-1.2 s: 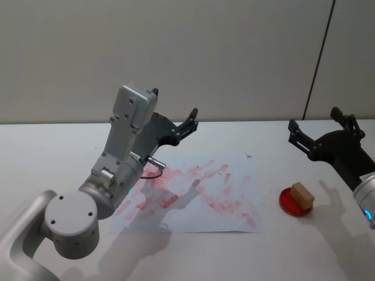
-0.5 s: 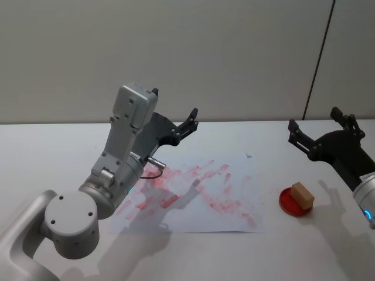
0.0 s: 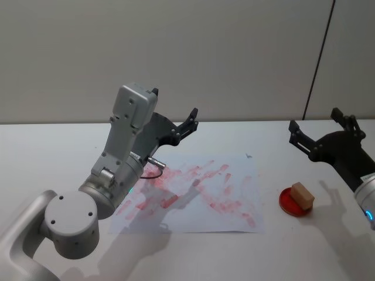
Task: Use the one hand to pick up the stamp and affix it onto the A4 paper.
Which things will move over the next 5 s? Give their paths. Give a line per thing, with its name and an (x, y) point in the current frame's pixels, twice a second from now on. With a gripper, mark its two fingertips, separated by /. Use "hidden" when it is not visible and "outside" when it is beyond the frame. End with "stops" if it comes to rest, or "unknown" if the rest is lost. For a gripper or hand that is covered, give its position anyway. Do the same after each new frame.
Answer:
wooden stamp: (302, 196) (302, 196) (302, 196) (302, 196) (301, 197) (300, 197) (298, 192) (281, 173) (242, 163) (212, 185) (205, 194)
robot's right gripper: (292, 127)/(331, 114) (304, 150)/(342, 138) (310, 183)/(346, 170) (298, 198)/(331, 183) (288, 202)/(317, 188) (289, 200)/(305, 192) (293, 197)/(300, 194) (279, 172)/(286, 168) (233, 162)/(240, 158) (203, 187)/(209, 183) (200, 200)/(206, 195)

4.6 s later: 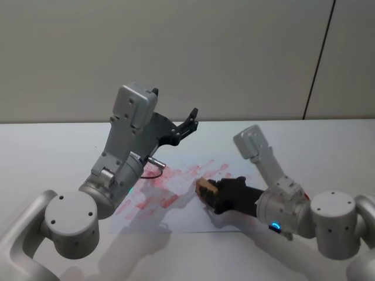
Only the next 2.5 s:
wooden stamp: (207, 190) (205, 195) (218, 176) (263, 176) (300, 178) (301, 189)
robot's right gripper: (202, 191)/(207, 187) (201, 200)/(206, 195) (213, 176)/(219, 172) (265, 158)/(272, 154) (295, 181)/(302, 177) (296, 191)/(303, 188)

